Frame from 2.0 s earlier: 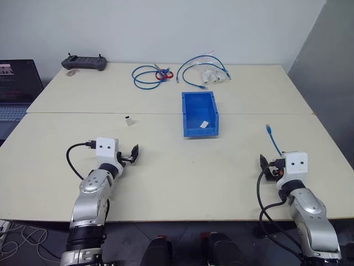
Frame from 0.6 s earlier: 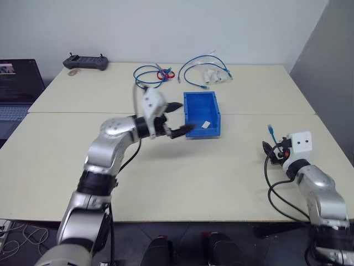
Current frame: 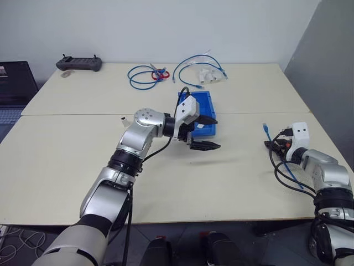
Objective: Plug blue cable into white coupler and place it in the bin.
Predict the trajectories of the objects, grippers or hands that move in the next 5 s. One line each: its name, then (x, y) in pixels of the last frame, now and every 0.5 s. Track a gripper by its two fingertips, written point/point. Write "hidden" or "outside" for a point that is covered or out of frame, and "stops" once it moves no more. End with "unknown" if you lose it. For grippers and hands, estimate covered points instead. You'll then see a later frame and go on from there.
short blue cable with one plug: (281, 157) (278, 156) (218, 157) (204, 169) (202, 169) (199, 169) (195, 166) (235, 122) (236, 120) (237, 122) (238, 123)
white coupler: (125, 122) (123, 122) (123, 121) (133, 119) (129, 119) (124, 121) (122, 122) (126, 119) stops
left gripper: (218, 122)/(221, 146) (211, 124)/(215, 148) (147, 165)/(159, 186) (133, 173)/(150, 192) (164, 155)/(168, 176) (165, 161)/(164, 173) (161, 165)/(161, 169) (200, 145)/(199, 147) (205, 145)/(204, 146) stops
right gripper: (264, 142)/(276, 139) (264, 142)/(266, 141) (203, 155)/(204, 154) (191, 173)/(192, 163) (215, 171)/(220, 152) (235, 174)/(244, 157) (232, 165)/(243, 150) (216, 156)/(217, 151) (204, 153)/(206, 149) (203, 149)/(205, 145) (202, 145)/(204, 142)

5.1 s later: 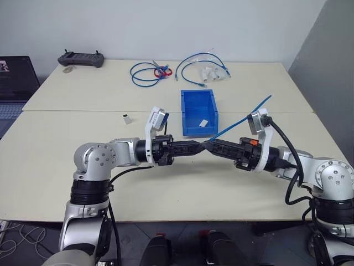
short blue cable with one plug: (238, 123) (237, 123) (238, 120) (238, 120) (248, 116) (257, 113) (262, 112) (262, 111) (249, 110) (225, 116) (218, 123)
white coupler: (127, 119) (127, 119) (127, 119) (126, 119) hidden hidden hidden hidden (175, 157) (196, 171) (195, 171)
left gripper: (206, 145)/(205, 147) (205, 146)/(204, 148) (205, 146)/(204, 149) (193, 144)/(196, 148) (166, 134)/(173, 137) (139, 124)/(150, 126) (123, 117)/(134, 118) (130, 123)/(136, 125) (175, 155)/(177, 163) (196, 167)/(196, 176) (195, 168)/(196, 176)
right gripper: (201, 144)/(204, 142) (202, 144)/(204, 142) (202, 143)/(204, 141) (203, 142)/(205, 140) (211, 137)/(213, 135) (219, 132)/(220, 131) (223, 130)/(225, 128) (223, 131)/(224, 130) (212, 144)/(213, 141) (196, 162)/(198, 157) (194, 166)/(195, 162)

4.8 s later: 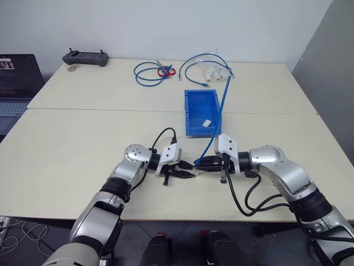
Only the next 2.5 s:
short blue cable with one plug: (218, 122) (217, 123) (213, 125) (202, 127) (217, 111) (231, 77)
white coupler: (195, 171) (195, 171) (195, 172) (192, 173) (196, 156) (202, 116)
left gripper: (195, 167)/(196, 176) (194, 168)/(195, 177) (194, 168)/(195, 177) (191, 169)/(193, 178) (179, 152)/(183, 170) (155, 118)/(169, 134)
right gripper: (194, 166)/(195, 162) (195, 166)/(195, 162) (194, 167)/(195, 162) (191, 170)/(191, 165) (197, 148)/(198, 145) (205, 104)/(206, 102)

